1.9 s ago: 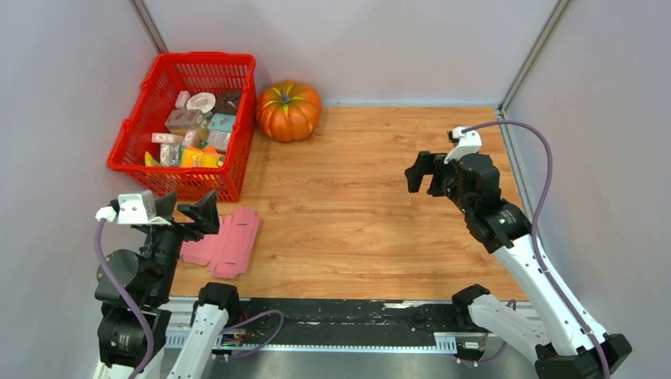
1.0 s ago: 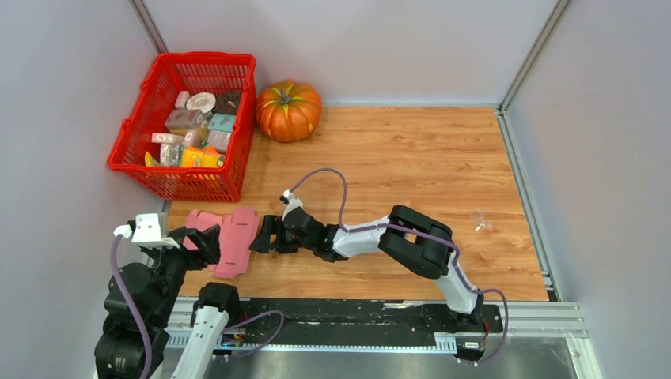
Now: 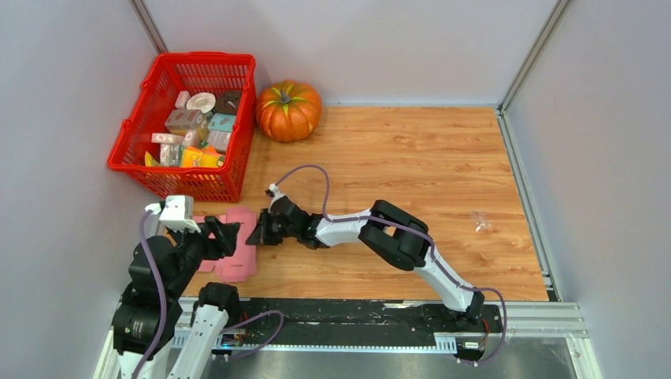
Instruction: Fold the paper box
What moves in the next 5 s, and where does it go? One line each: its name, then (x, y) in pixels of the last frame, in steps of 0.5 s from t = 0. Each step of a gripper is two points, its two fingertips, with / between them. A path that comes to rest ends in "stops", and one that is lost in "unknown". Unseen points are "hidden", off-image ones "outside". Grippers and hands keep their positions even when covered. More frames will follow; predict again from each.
pink paper box: (224, 245) (330, 226) (333, 249) (326, 252) (334, 251) (338, 244) (340, 247) (339, 247) (339, 246) (340, 242) (340, 239)
robot's left gripper: (216, 222)/(239, 221) (283, 221)/(300, 227) (308, 196)/(325, 208) (323, 204)/(335, 211) (328, 208)/(328, 208) (319, 209)/(326, 213) (326, 187)/(329, 188) (338, 197)/(339, 198) (342, 204)/(345, 204) (303, 200)/(306, 200) (311, 215)/(312, 215)
robot's right gripper: (250, 238)/(250, 238) (355, 225)/(355, 225) (356, 238)/(357, 238) (350, 236)/(350, 236) (346, 230)/(349, 229) (347, 216)/(347, 216) (349, 224)/(349, 224) (348, 221)/(348, 221) (348, 219)/(348, 219) stops

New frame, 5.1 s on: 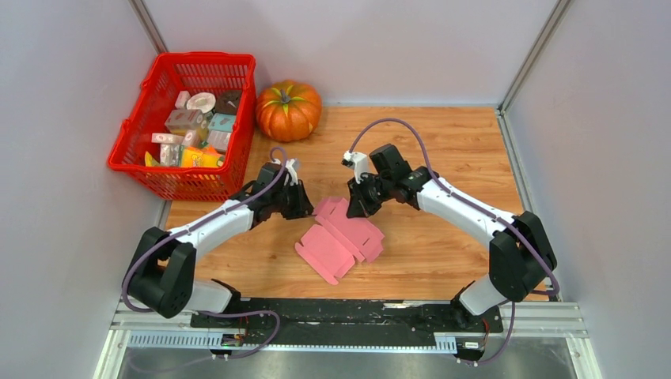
pink paper box: (340, 239) (346, 239) (351, 242) (351, 240) (350, 241) (352, 226) (351, 220) (349, 220) (350, 221) (352, 222) (355, 226)
robot's right gripper: (348, 215)/(348, 215) (345, 209)/(345, 209) (343, 212)/(343, 212) (341, 211)/(341, 211) (339, 212)/(339, 212) (341, 191)/(363, 185) (357, 180)/(374, 196) (348, 179)/(355, 192) (350, 184)/(353, 191) (351, 192)/(351, 192) (351, 196)/(351, 196)

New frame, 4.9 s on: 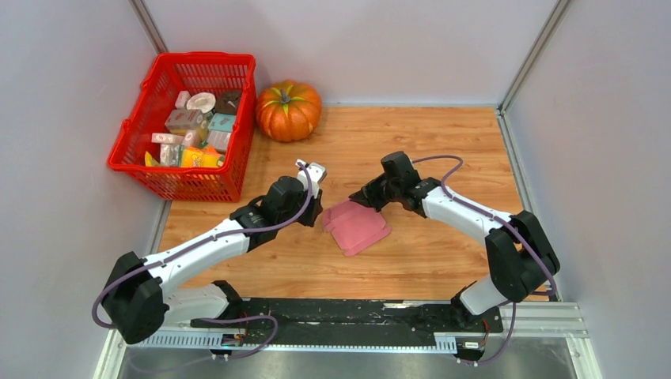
robot's left gripper: (319, 207)/(322, 208) (330, 213)/(330, 213) (309, 209)/(315, 212) (302, 219)/(307, 219) (313, 223)/(317, 224) (331, 218)/(334, 219) (321, 220)/(325, 221) (301, 221)/(308, 223) (316, 214)/(323, 217) (324, 210)/(330, 213) (322, 209)/(328, 211)

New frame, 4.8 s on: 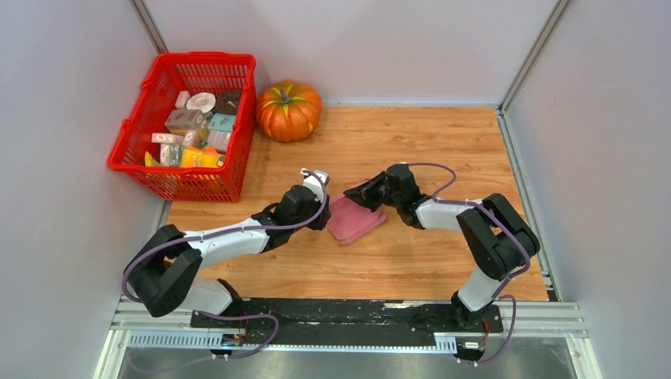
pink paper box: (355, 214) (353, 216) (349, 216) (346, 217) (345, 219) (343, 223) stops
robot's left gripper: (322, 211)/(329, 213) (323, 208)/(328, 210) (324, 201)/(324, 201) (322, 201)/(326, 202) (323, 199)/(323, 199) (318, 205)/(318, 205) stops
robot's right gripper: (345, 192)/(345, 192) (347, 194)/(347, 195) (347, 196)/(347, 196) (345, 197)/(345, 197) (346, 197)/(346, 197) (357, 203)/(376, 208) (361, 208)/(371, 209) (358, 205)/(367, 209) (354, 204)/(357, 207) (359, 203)/(368, 207) (364, 225)/(364, 225)

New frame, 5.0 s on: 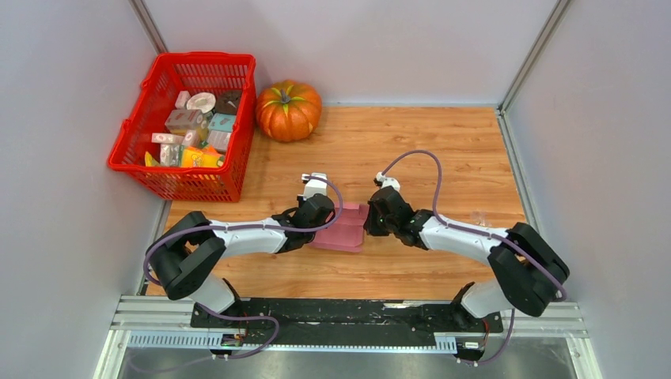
robot's right gripper: (366, 225)/(366, 225) (369, 223)/(370, 223) (360, 218)/(360, 218) (353, 218)/(353, 218) (370, 217)/(379, 216) (366, 223)/(371, 222) (355, 225)/(355, 225) (357, 223)/(362, 222) (367, 218)/(376, 216) (356, 223)/(370, 218) (366, 216)/(368, 216)

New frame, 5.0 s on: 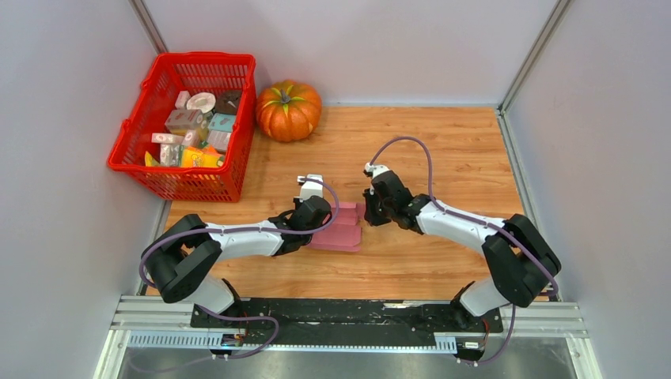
robot's right gripper: (366, 216)/(367, 216) (358, 221)/(359, 221) (345, 222)/(349, 224) (351, 228)/(365, 223) (363, 227)/(375, 221) (352, 219)/(356, 216) (351, 213)/(353, 213) (349, 210)/(349, 209) (348, 214)/(361, 210) (349, 222)/(359, 217) (346, 208)/(347, 208)

